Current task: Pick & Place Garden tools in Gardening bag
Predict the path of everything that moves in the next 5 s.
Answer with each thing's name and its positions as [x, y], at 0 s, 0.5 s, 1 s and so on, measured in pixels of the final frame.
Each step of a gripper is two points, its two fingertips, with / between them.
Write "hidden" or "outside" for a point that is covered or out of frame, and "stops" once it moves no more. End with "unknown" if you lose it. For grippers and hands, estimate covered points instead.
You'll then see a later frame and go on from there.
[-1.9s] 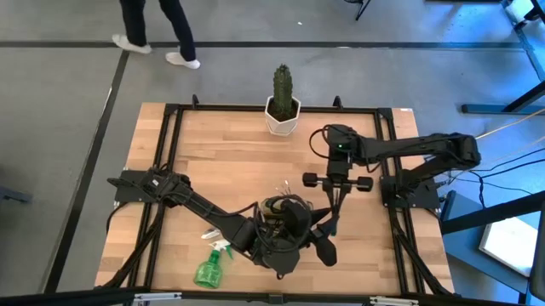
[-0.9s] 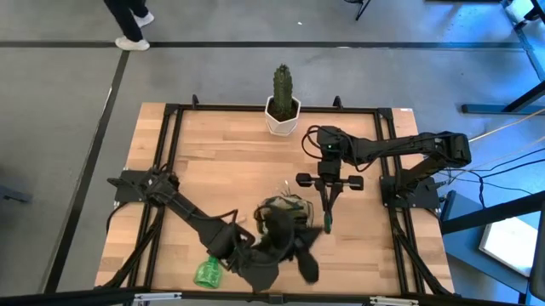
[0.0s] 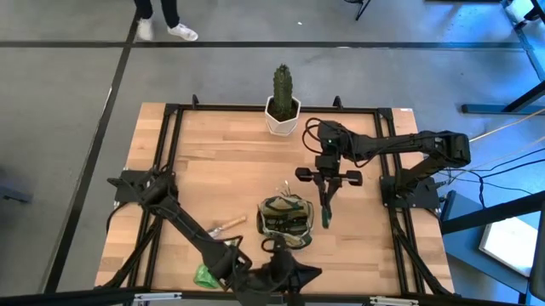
green-handled pruning shears: [325, 212] [324, 207] [323, 205] [321, 203] [313, 197] [310, 196] hidden hidden [312, 195] [315, 199] [319, 224]
robot's left gripper: [321, 271]/[321, 271] [301, 234]/[301, 234] [300, 217]/[300, 218] [308, 199]/[310, 200] [308, 177]/[314, 182] [309, 174]/[317, 181] [304, 176]/[313, 182] [310, 176]/[315, 180] [311, 179]/[311, 180] [315, 182]/[316, 182] [326, 218]/[326, 218]
robot's right gripper: [325, 205]/[322, 205] [322, 200]/[320, 199] [322, 196]/[319, 195] [320, 195]/[318, 195] [311, 192]/[309, 192] [310, 192]/[308, 191] [308, 191]/[307, 191] [309, 191]/[307, 191] [309, 191]/[305, 190] [324, 195]/[316, 194] [352, 199]/[342, 198]

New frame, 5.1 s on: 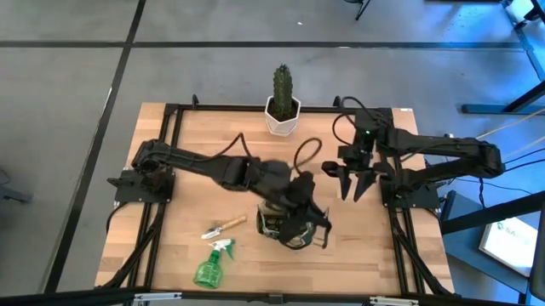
green-handled pruning shears: [320, 229] [317, 206] [313, 182] [308, 159] [304, 145] [296, 149] [273, 169] [268, 189] [276, 206] [278, 211] [271, 216]
robot's left gripper: [327, 220]/[327, 220] [325, 204]/[324, 204] [312, 147]/[312, 148] [305, 137]/[305, 137] [294, 122]/[294, 122] [291, 122]/[290, 122] [255, 140]/[255, 141] [264, 153]/[263, 154] [266, 176]/[265, 177] [276, 182]/[275, 182] [262, 187]/[261, 187]
robot's right gripper: [354, 201]/[343, 200] [352, 204]/[342, 200] [344, 195]/[335, 191] [329, 167]/[325, 165] [322, 139]/[320, 138] [338, 141]/[335, 141] [305, 160]/[297, 155] [311, 183]/[295, 172] [309, 198]/[301, 185] [308, 198]/[297, 183] [294, 212]/[278, 200]

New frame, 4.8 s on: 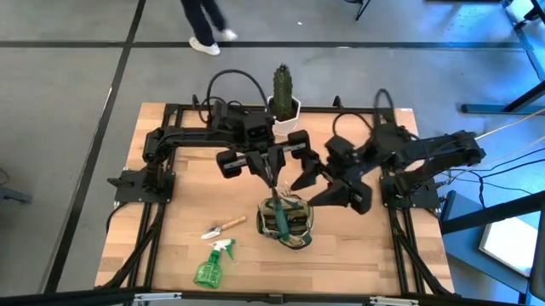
green-handled pruning shears: [279, 214] [258, 218] [246, 217] [266, 199] [280, 188] [294, 178] [296, 180] [295, 186] [293, 189] stops
robot's left gripper: [272, 186]/[271, 186] [248, 186]/[247, 186] [240, 185]/[239, 185] [269, 176]/[269, 176] [283, 164]/[283, 164] [303, 161]/[302, 161] [300, 171]/[300, 171] [299, 174]/[299, 174] [294, 180]/[294, 180] [294, 180]/[294, 181] [292, 171]/[292, 172]
robot's right gripper: [307, 204]/[291, 190] [295, 212]/[275, 202] [289, 225]/[272, 217] [299, 214]/[289, 203] [310, 191]/[308, 179] [310, 183]/[313, 173] [309, 194]/[313, 183] [300, 194]/[306, 183] [291, 198]/[296, 187] [285, 204]/[287, 193] [287, 198]/[287, 196]

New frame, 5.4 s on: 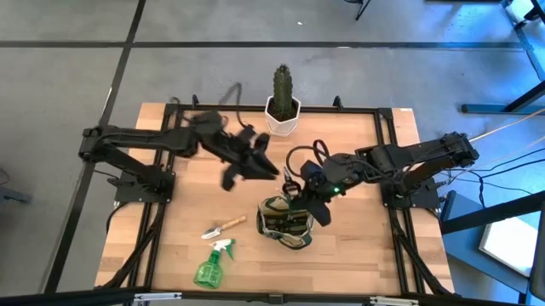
green-handled pruning shears: [292, 192] [288, 206] [315, 224] [357, 218] [366, 212] [357, 210] [345, 214] [338, 220] [336, 223] stops
robot's left gripper: [280, 174]/[278, 178] [257, 166]/[254, 172] [278, 160]/[278, 165] [308, 169]/[308, 172] [314, 184]/[315, 188] [318, 214]/[318, 214] [317, 215]/[317, 215] [312, 203]/[320, 205] [313, 205]/[322, 206] [318, 211]/[327, 213] [319, 212]/[328, 214]
robot's right gripper: [289, 205]/[289, 202] [289, 223]/[288, 220] [314, 234]/[312, 233] [363, 227]/[358, 227] [370, 218]/[365, 218] [359, 219]/[355, 219] [344, 225]/[341, 225] [343, 234]/[340, 234] [338, 235]/[335, 235] stops

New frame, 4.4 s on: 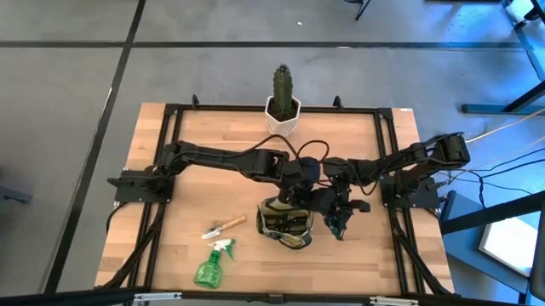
green-handled pruning shears: [335, 223] [334, 223] [334, 223] [333, 223] [330, 221] [324, 218] [318, 214] [318, 211] [319, 207] stops
robot's left gripper: [318, 211]/[326, 213] [319, 211]/[328, 213] [321, 212]/[325, 213] [322, 215]/[323, 215] [321, 215]/[322, 215] [315, 211]/[316, 211] [311, 207]/[312, 207] [310, 206]/[310, 206] stops
robot's right gripper: [337, 234]/[334, 234] [336, 234]/[333, 233] [335, 234]/[333, 233] [334, 233]/[332, 233] [331, 232]/[325, 230] [326, 228]/[319, 226] [323, 224]/[315, 220] [321, 219]/[309, 212] [324, 209]/[311, 201] [328, 213]/[316, 207] [327, 212]/[317, 207]

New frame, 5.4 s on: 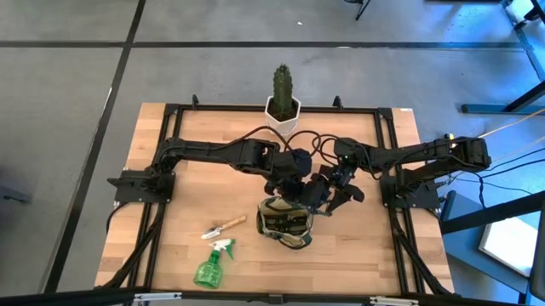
robot's left gripper: [309, 205]/[309, 205] [308, 201]/[308, 201] [309, 199]/[309, 199] [311, 195]/[316, 197] [301, 196]/[312, 202] [301, 203]/[312, 209] [305, 203]/[316, 210] [309, 208]/[312, 209] [312, 207]/[313, 208] [312, 209]/[313, 209] [312, 204]/[313, 204]

